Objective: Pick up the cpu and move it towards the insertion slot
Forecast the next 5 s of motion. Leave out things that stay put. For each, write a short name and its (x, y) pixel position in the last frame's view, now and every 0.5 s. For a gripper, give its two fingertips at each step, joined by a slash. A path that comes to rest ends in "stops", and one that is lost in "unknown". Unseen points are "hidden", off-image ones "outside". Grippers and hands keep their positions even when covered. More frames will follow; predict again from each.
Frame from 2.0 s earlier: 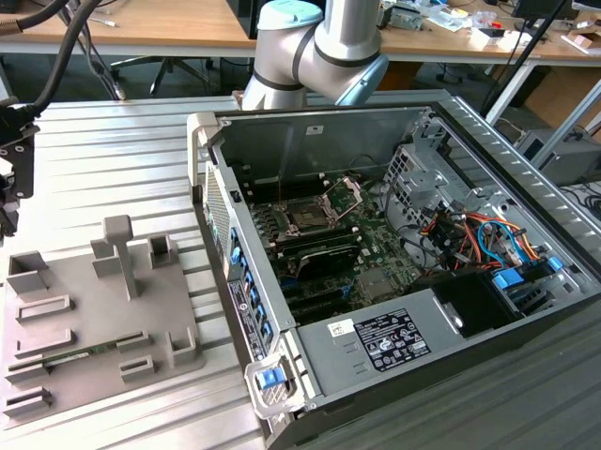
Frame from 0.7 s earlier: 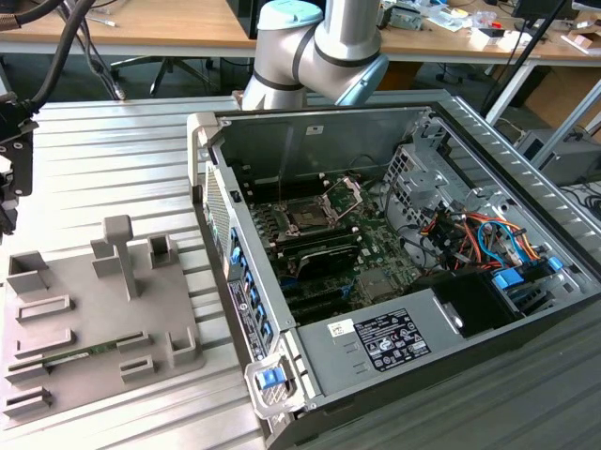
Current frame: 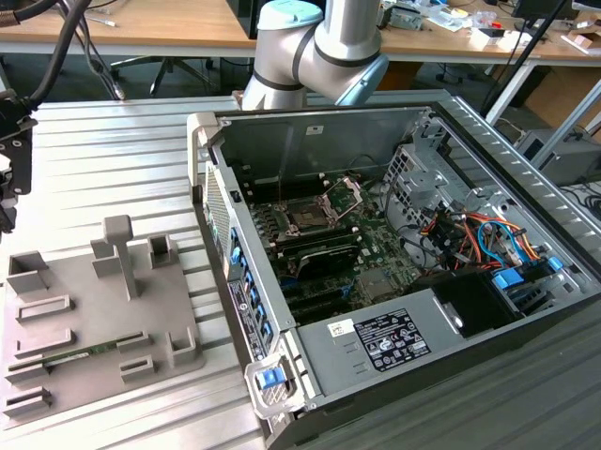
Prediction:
black two-finger gripper: (0, 242)/(7, 232) (0, 241)/(6, 230) (0, 239)/(5, 229) (0, 238)/(4, 228) (0, 237)/(4, 227) (0, 235)/(3, 225) (0, 234)/(3, 224) (0, 233)/(1, 223) stops

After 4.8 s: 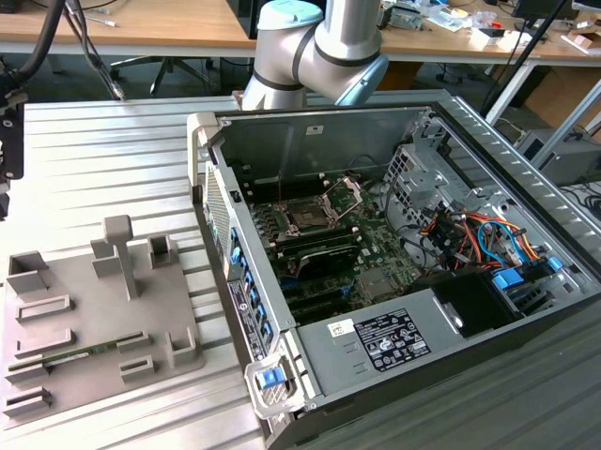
black two-finger gripper: (0, 230)/(0, 219) (0, 227)/(0, 217) (0, 225)/(0, 215) (0, 219)/(0, 208) (0, 210)/(0, 200) (0, 208)/(1, 198) (0, 207)/(4, 197) (0, 206)/(11, 196) (0, 205)/(17, 195) (0, 204)/(23, 195) (0, 203)/(29, 194)

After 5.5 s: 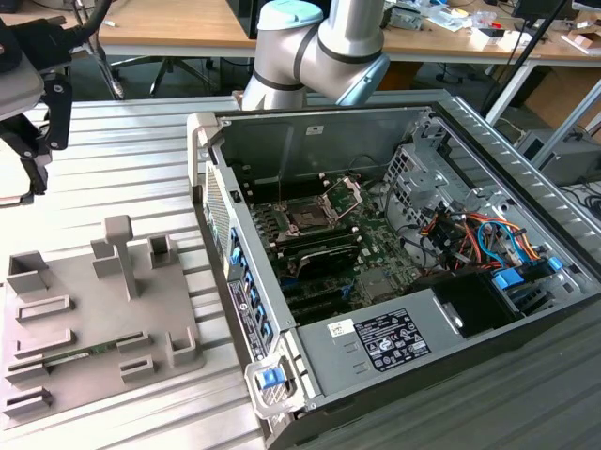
square silver CPU: (0, 186) (5, 185) (12, 184) (19, 184) (29, 182) (36, 182) (43, 181) (49, 180) (56, 179) (66, 179) (77, 177)
black two-finger gripper: (0, 202)/(39, 193) (0, 202)/(45, 192) (0, 201)/(52, 192) (0, 200)/(59, 191) (0, 199)/(69, 190) (2, 198)/(76, 189) (7, 197)/(81, 189) (12, 196)/(86, 188) (20, 195)/(94, 187) (30, 195)/(103, 186) (42, 193)/(113, 185)

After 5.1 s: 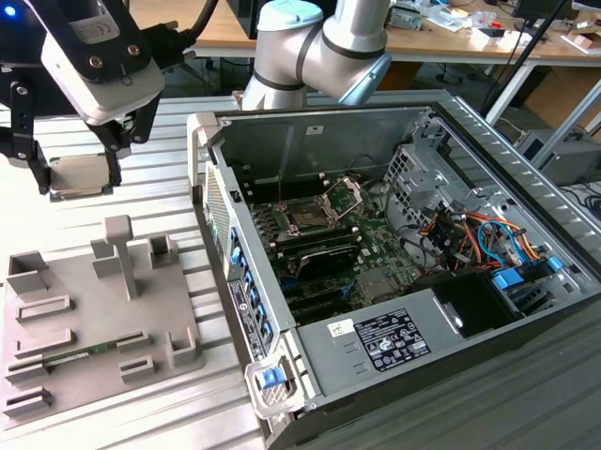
square silver CPU: (80, 177) (85, 177) (91, 176) (97, 175) (103, 175) (109, 174) (113, 174) (117, 173) (124, 173) (131, 172) (138, 171)
black two-finger gripper: (44, 193)/(116, 185) (50, 193)/(120, 184) (56, 192)/(125, 183) (62, 191)/(131, 183) (68, 190)/(137, 182) (74, 189)/(143, 182) (79, 189)/(147, 181) (85, 188)/(151, 181) (90, 188)/(157, 180) (97, 187)/(162, 179) (105, 186)/(169, 178)

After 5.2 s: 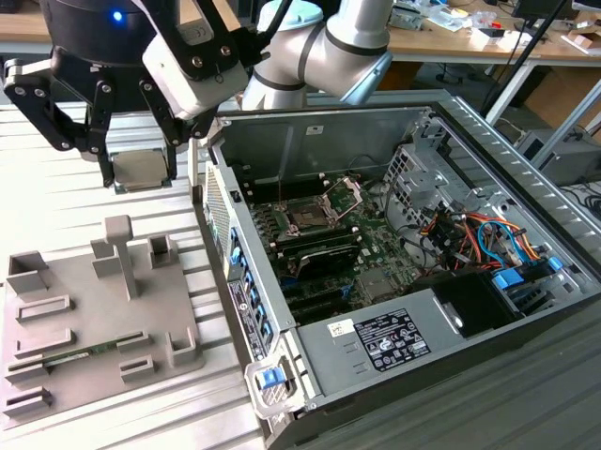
square silver CPU: (141, 171) (146, 170) (152, 169) (158, 168) (164, 168) (170, 167) (176, 166) (182, 166) (187, 165) (193, 165) (197, 164)
black two-finger gripper: (108, 186)/(172, 178) (113, 185)/(177, 178) (120, 185)/(182, 177) (126, 184)/(188, 176) (133, 183)/(194, 175) (139, 182)/(199, 175) (145, 181)/(205, 174) (152, 181)/(211, 173) (158, 180)/(216, 173) (163, 180)/(221, 172) (168, 179)/(225, 172)

